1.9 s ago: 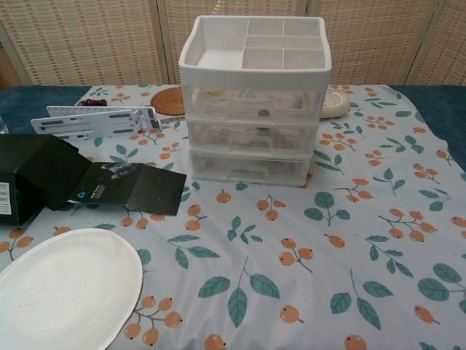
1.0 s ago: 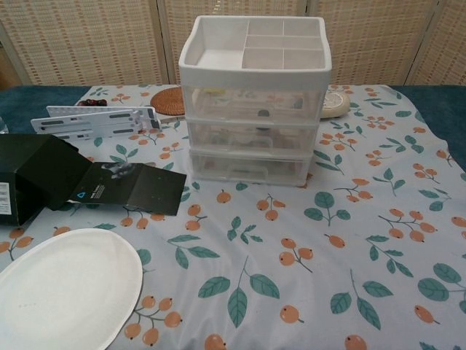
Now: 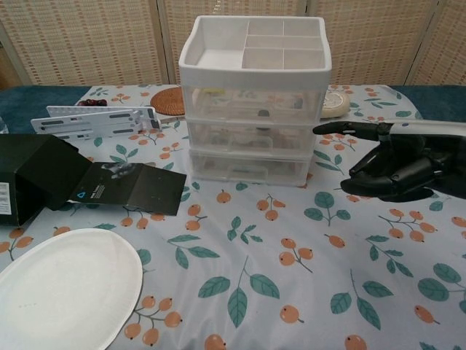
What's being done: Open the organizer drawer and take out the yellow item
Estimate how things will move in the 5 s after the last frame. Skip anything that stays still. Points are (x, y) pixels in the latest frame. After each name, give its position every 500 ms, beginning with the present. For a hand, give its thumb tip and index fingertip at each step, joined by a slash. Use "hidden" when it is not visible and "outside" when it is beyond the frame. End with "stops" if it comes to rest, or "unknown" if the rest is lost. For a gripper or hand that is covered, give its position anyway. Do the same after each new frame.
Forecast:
five-fingered robot hand: (341, 185)/(314, 131) (282, 149)/(274, 112) (254, 147)/(245, 117) (241, 145)/(235, 117) (233, 144)/(228, 117) (233, 145)/(227, 118) (235, 149)/(227, 121) (238, 153)/(227, 125) (245, 156)/(234, 125) (275, 155)/(251, 118) (306, 124)/(277, 88)

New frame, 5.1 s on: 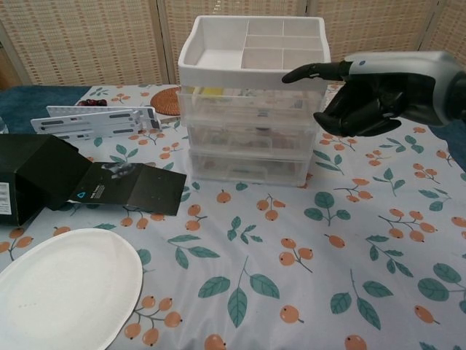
clear plastic drawer: (252, 103) (252, 103) (252, 105) (250, 114) (248, 124) (247, 133) stops
small yellow packet: (213, 90) (213, 90) (212, 92) (210, 100) (206, 110) (202, 119) stops
five-fingered robot hand: (315, 116)/(283, 80) (306, 125)/(277, 93) (303, 131)/(275, 106) (303, 139)/(272, 128) (306, 153)/(271, 142) (311, 166)/(272, 151) (319, 161)/(276, 118) (333, 138)/(279, 93) (299, 72)/(240, 60) (262, 82)/(215, 87) (245, 105)/(213, 106)

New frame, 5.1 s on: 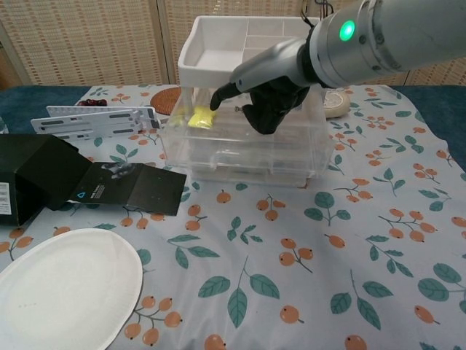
small yellow packet: (202, 117) (202, 117) (202, 117) (210, 125) (211, 128) (211, 130) (210, 135) stops
five-fingered robot hand: (243, 108)/(213, 109) (234, 111)/(205, 111) (226, 113)/(199, 113) (240, 114)/(209, 117) (242, 107)/(209, 109) (238, 113)/(209, 115) (245, 107)/(209, 100) (245, 125)/(200, 79) (249, 124)/(204, 76) (250, 126)/(213, 96) (238, 140)/(203, 116)

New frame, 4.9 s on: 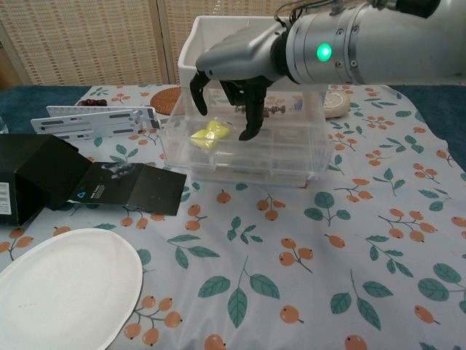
small yellow packet: (210, 135) (210, 134) (212, 135) (215, 138) (212, 140) (211, 141) (209, 136) (224, 109) (275, 56) (385, 69) (393, 145)
five-fingered robot hand: (240, 139)/(205, 114) (229, 144)/(197, 122) (230, 143)/(206, 127) (234, 144)/(212, 129) (228, 145)/(210, 132) (225, 145)/(210, 132) (223, 141)/(208, 128) (240, 116)/(224, 99) (291, 67)/(275, 44) (400, 81)/(386, 57) (407, 156)/(393, 135)

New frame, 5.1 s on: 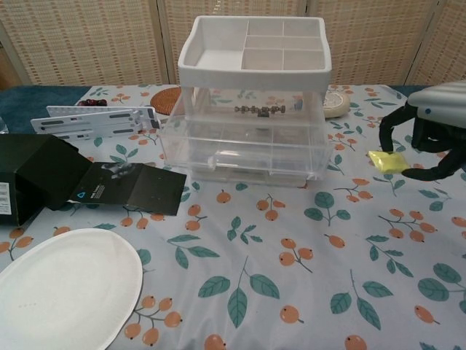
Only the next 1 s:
small yellow packet: (388, 162) (353, 210) (322, 234)
five-fingered robot hand: (403, 173)/(389, 152) (367, 219)/(352, 199) (366, 232)/(330, 181)

